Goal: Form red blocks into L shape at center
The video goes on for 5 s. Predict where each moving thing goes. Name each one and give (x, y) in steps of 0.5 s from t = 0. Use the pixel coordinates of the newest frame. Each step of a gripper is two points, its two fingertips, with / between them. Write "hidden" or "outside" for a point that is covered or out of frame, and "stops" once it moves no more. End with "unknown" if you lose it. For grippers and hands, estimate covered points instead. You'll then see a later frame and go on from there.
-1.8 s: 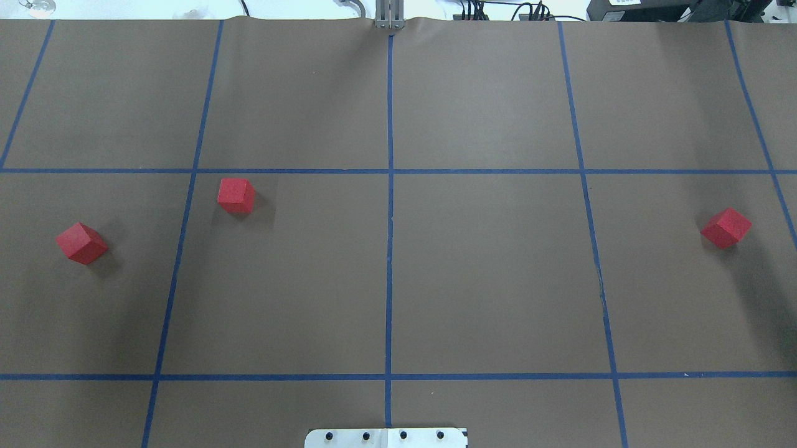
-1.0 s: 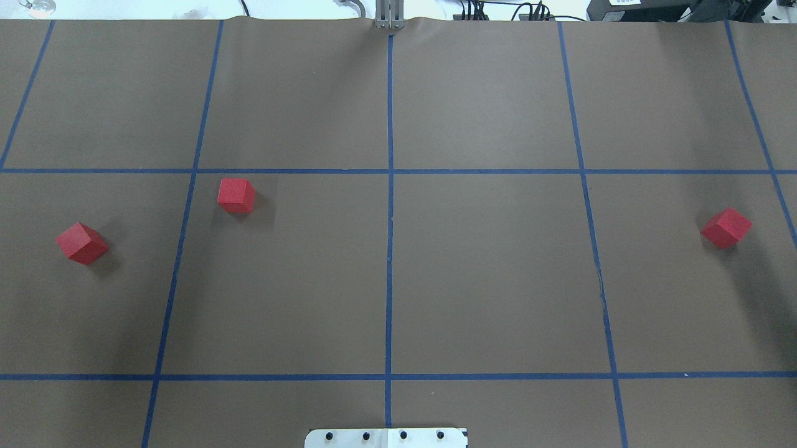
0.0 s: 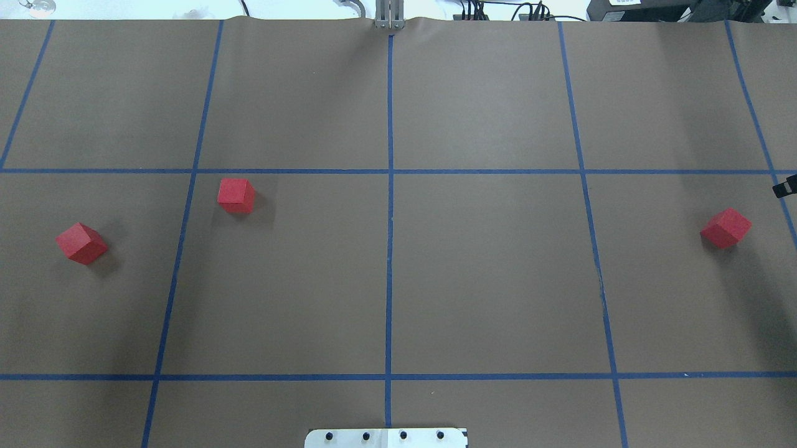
red cube: (726, 228) (726, 228) (726, 228) (726, 228) (725, 228) (678, 225) (588, 219) (478, 226) (401, 237) (392, 247) (389, 253)
robot's right gripper: (782, 190)/outside (774, 227)/outside (750, 243)/(780, 217) (735, 242)/(764, 217) (714, 232)/(740, 209) (692, 216)/(711, 206) (585, 205)/(608, 204) (456, 209)/(482, 212) (391, 221)/(417, 228) (384, 232)/(410, 238) (381, 240)/(407, 245)

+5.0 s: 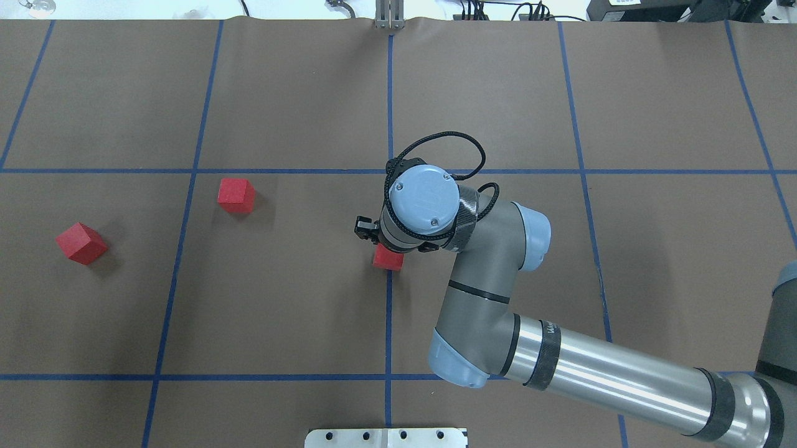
red cube: (235, 195) (235, 195) (235, 195) (235, 195) (235, 195) (235, 195) (235, 195) (266, 189) (303, 181) (339, 173) (362, 186)
robot's left gripper: outside outside outside (47, 173)/(92, 167) (148, 198)/(193, 200) (198, 196)/(243, 198) (214, 200)/(257, 203) (230, 200)/(263, 203) (259, 188)/(284, 189) (329, 178)/(355, 177) (373, 191)/(398, 192)
robot's right gripper: (381, 240)/(407, 245) (375, 240)/(412, 247) (375, 230)/(422, 240) (443, 189)/(491, 204) (505, 181)/(553, 193) (530, 180)/(578, 191) (535, 181)/(582, 191) (536, 183)/(583, 193) (538, 181)/(584, 190) (573, 161)/(620, 168) (609, 153)/(657, 159)

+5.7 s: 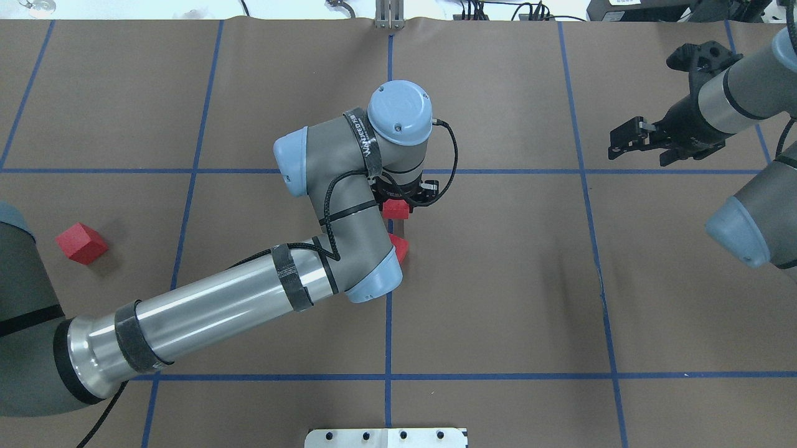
red cube: (396, 204) (394, 208) (392, 212) (389, 220) (383, 224) (379, 227) (378, 232) (381, 236) stops
robot's left gripper: (384, 207)/(410, 209) (385, 211)/(411, 213) (381, 214)/(407, 216) (377, 222)/(403, 224) (375, 225)/(401, 227) (368, 230)/(394, 231) (368, 236)/(393, 237) (369, 241)/(395, 242) (373, 244)/(399, 245) stops

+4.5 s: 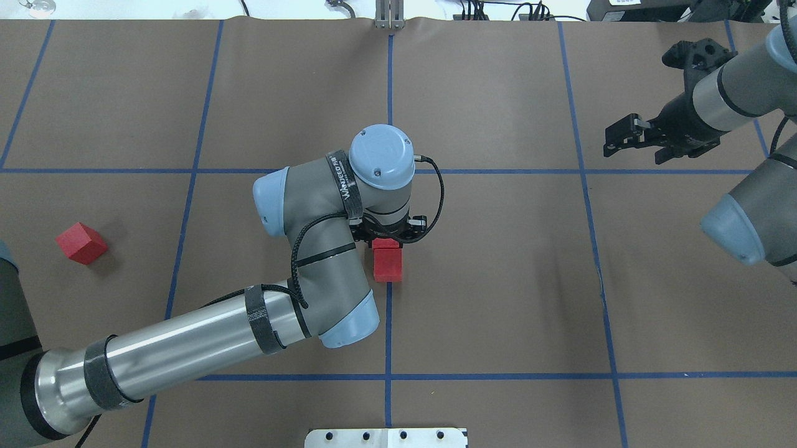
robot's left gripper: (374, 244)/(400, 245) (375, 247)/(401, 247) (375, 247)/(401, 248) (375, 247)/(401, 248) (376, 250)/(402, 250) (377, 251)/(403, 252) (373, 252)/(407, 253) (372, 244)/(419, 246) (333, 230)/(383, 231) (204, 231)/(252, 237) (95, 220)/(138, 237)

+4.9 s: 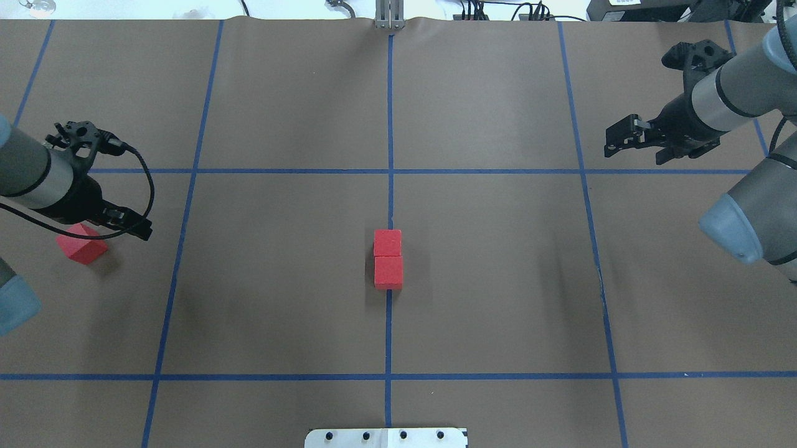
red cube: (82, 244) (82, 244) (82, 244) (82, 244) (82, 244) (82, 244) (82, 244) (82, 244) (83, 230) (90, 208) (153, 208)
robot's left gripper: (109, 222)/(153, 236) (65, 225)/(103, 249) (61, 229)/(93, 257) (64, 227)/(92, 257) (65, 227)/(92, 257) (68, 225)/(96, 255) (69, 224)/(96, 253) (72, 225)/(98, 252) (80, 227)/(97, 243) (83, 196)/(108, 208) (126, 201)/(157, 196)

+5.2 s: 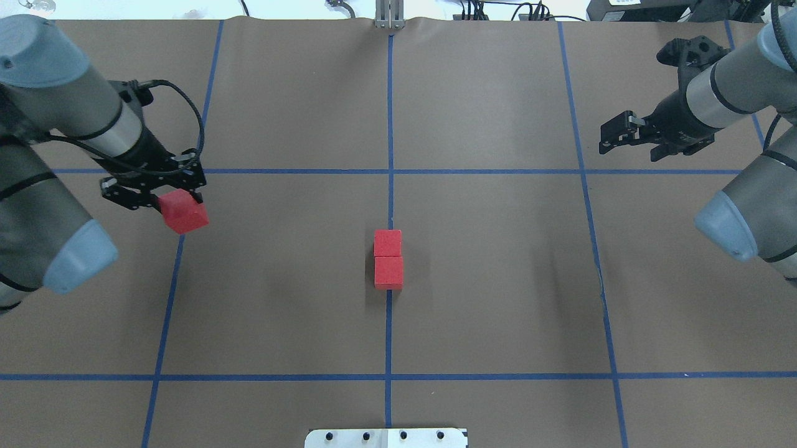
red cube: (183, 210) (277, 229) (320, 226) (336, 229) (344, 234) (351, 239) (354, 241) (356, 242) (358, 243) stops
robot's left gripper: (169, 212)/(200, 202) (262, 239)/(281, 217) (316, 238)/(322, 213) (332, 246)/(335, 220) (342, 247)/(342, 221) (346, 255)/(346, 230) (350, 257)/(349, 232) (351, 258)/(351, 233) (355, 259)/(354, 234) stops

